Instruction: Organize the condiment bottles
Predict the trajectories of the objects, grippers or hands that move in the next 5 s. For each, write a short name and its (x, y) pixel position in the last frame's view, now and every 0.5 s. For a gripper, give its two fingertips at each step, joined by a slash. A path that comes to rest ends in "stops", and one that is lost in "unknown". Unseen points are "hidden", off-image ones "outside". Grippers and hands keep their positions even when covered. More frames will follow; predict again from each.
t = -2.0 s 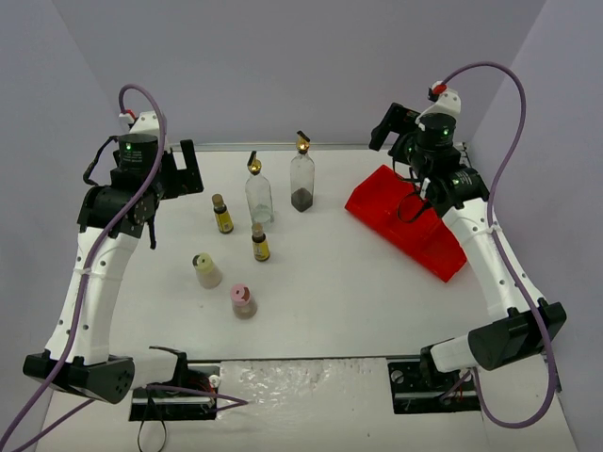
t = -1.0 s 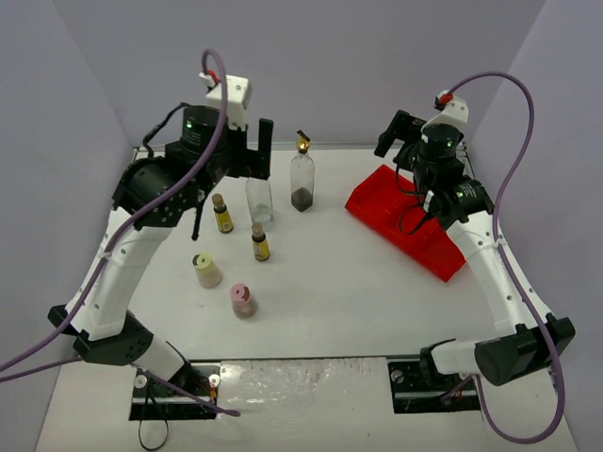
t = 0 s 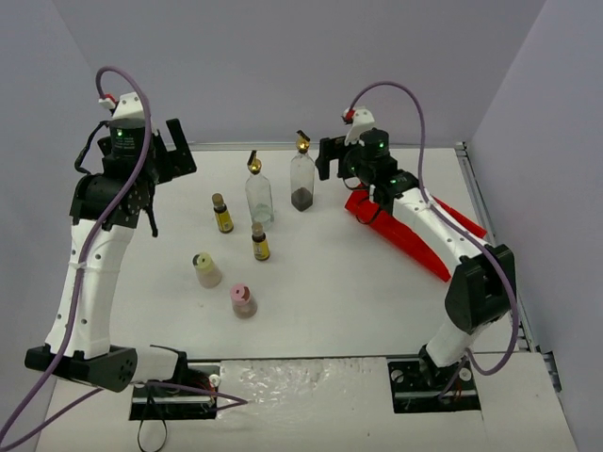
glass bottle with dark contents: (301, 177) (301, 177) (301, 176) (301, 175) (302, 174) (300, 177) (297, 182) (296, 183) (298, 183) (301, 183) (336, 163)
robot's left gripper: (149, 166)/(189, 156) (156, 177)/(193, 166) (157, 178)/(194, 167) stops
robot's right gripper: (315, 164)/(345, 156) (290, 175)/(317, 161) (279, 173)/(304, 158) (284, 171)/(309, 157) (291, 172)/(308, 164) (291, 176)/(304, 169) (286, 183)/(301, 174) (281, 176)/(302, 163) (282, 178)/(297, 170) (292, 178)/(305, 171) (334, 150)/(352, 148)

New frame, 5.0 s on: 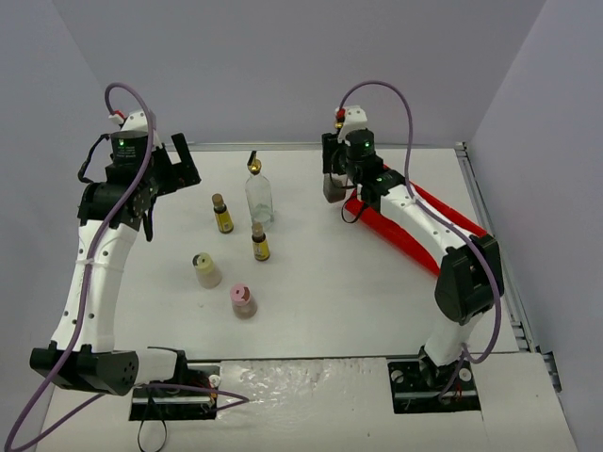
glass bottle with dark contents: (336, 163) (374, 154) (381, 157) (385, 161) (389, 166) stops
robot's left gripper: (161, 179)/(197, 169) (160, 179)/(197, 169) (160, 179)/(197, 169) (163, 180)/(199, 170) (163, 180)/(199, 170) (163, 180)/(199, 170) (162, 180)/(198, 170) (160, 184)/(197, 174) (157, 190)/(194, 179) stops
robot's right gripper: (326, 155)/(342, 152) (366, 144)/(383, 146) (384, 143)/(401, 148) (393, 155)/(409, 160) (388, 159)/(404, 163) (388, 159)/(404, 162) (382, 155)/(412, 159) (381, 154)/(413, 160) (310, 156)/(339, 151) (264, 188)/(287, 174) (249, 185)/(271, 168)

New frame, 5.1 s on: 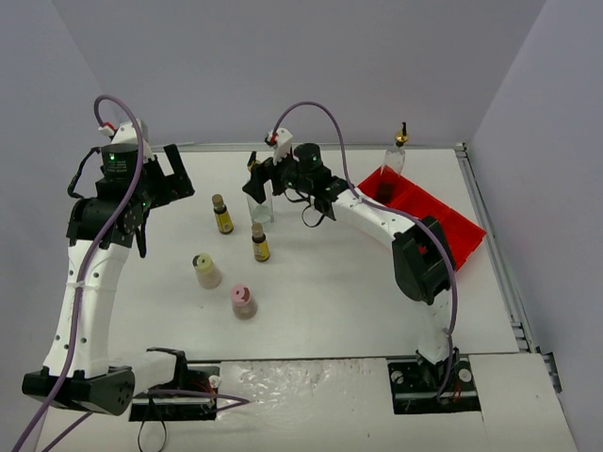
clear glass bottle with gold spout: (258, 193) (259, 193) (260, 191) (279, 188) (325, 180) (359, 177) (370, 181) (377, 183) stops
robot's right gripper: (242, 188)/(263, 171) (240, 198)/(258, 182) (243, 190)/(253, 182) (262, 188)/(275, 180) (321, 156)/(338, 152) (351, 170)/(368, 169) (366, 162)/(384, 163) (374, 163)/(391, 165) (369, 172)/(385, 175) (364, 170)/(389, 174) (367, 165)/(397, 171)

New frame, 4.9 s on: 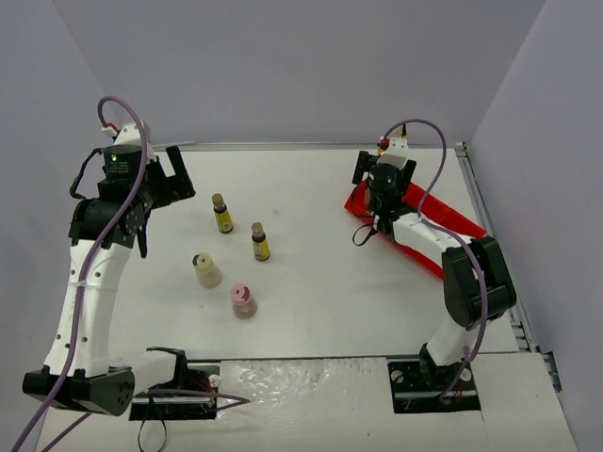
small yellow-label bottle: (260, 242) (260, 242) (260, 242) (260, 242) (260, 242) (260, 242) (262, 241) (303, 226) (407, 193) (425, 200) (422, 200)
robot's right gripper: (365, 167)/(394, 172) (375, 165)/(406, 173) (304, 181)/(336, 176) (262, 215)/(291, 203) (242, 232)/(269, 216) (244, 243)/(265, 229) (248, 241)/(256, 236) (295, 209)/(305, 206) (405, 190)/(416, 193) (426, 193)/(435, 197) (427, 189)/(435, 194)

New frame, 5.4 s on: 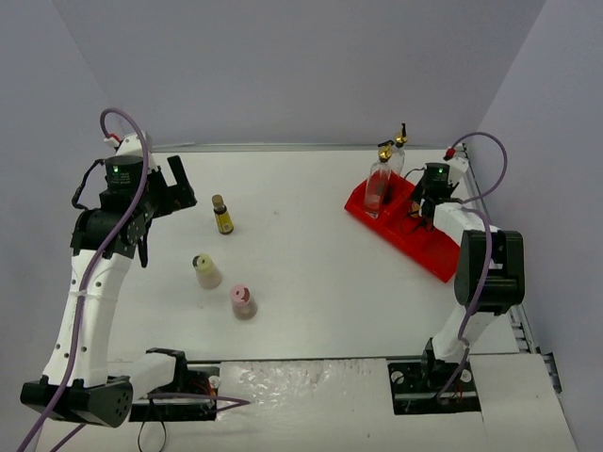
small yellow-label bottle: (222, 214) (222, 214) (222, 214) (222, 214) (222, 214) (222, 214) (222, 214) (222, 214) (222, 214) (222, 214) (236, 220)
robot's left gripper: (156, 199)/(193, 189) (155, 197)/(192, 187) (155, 197)/(192, 187) (156, 197)/(193, 187) (144, 194)/(182, 182) (137, 194)/(175, 181) (136, 194)/(175, 181) (134, 194)/(173, 181) stops
robot's right gripper: (422, 192)/(430, 197) (417, 184)/(437, 195) (424, 176)/(448, 189) (363, 161)/(394, 168) (249, 184)/(276, 175) (222, 196)/(247, 183) (198, 202)/(222, 187) (199, 207)/(215, 196) (200, 203)/(213, 195) (208, 208)/(216, 203) (226, 214)/(233, 209)

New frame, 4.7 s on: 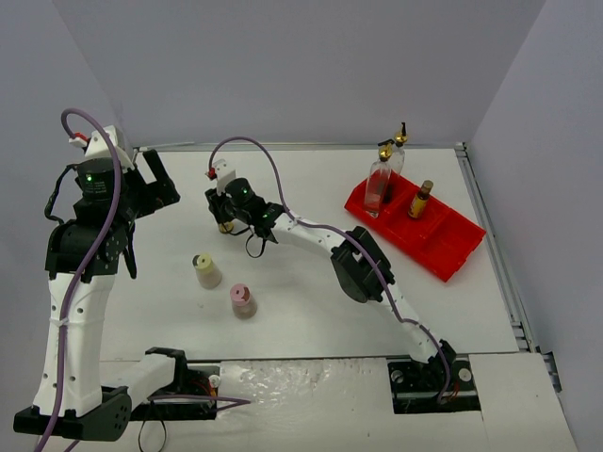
small yellow-label bottle: (222, 214) (252, 213) (338, 211) (400, 215) (405, 218) (409, 214) (411, 213) (411, 213) (411, 213) hidden (411, 213)
robot's left gripper: (133, 195)/(172, 182) (137, 201)/(176, 188) (139, 200)/(177, 187) (141, 200)/(179, 187) (143, 199)/(181, 187) stops
robot's right gripper: (209, 208)/(216, 203) (241, 206)/(250, 200) (369, 170)/(380, 170) (399, 198)/(409, 201) (404, 202)/(413, 205) (413, 201)/(422, 205) (410, 203)/(418, 206) (406, 198)/(423, 204) (409, 194)/(432, 204) (351, 188)/(382, 191) (266, 264)/(293, 249)

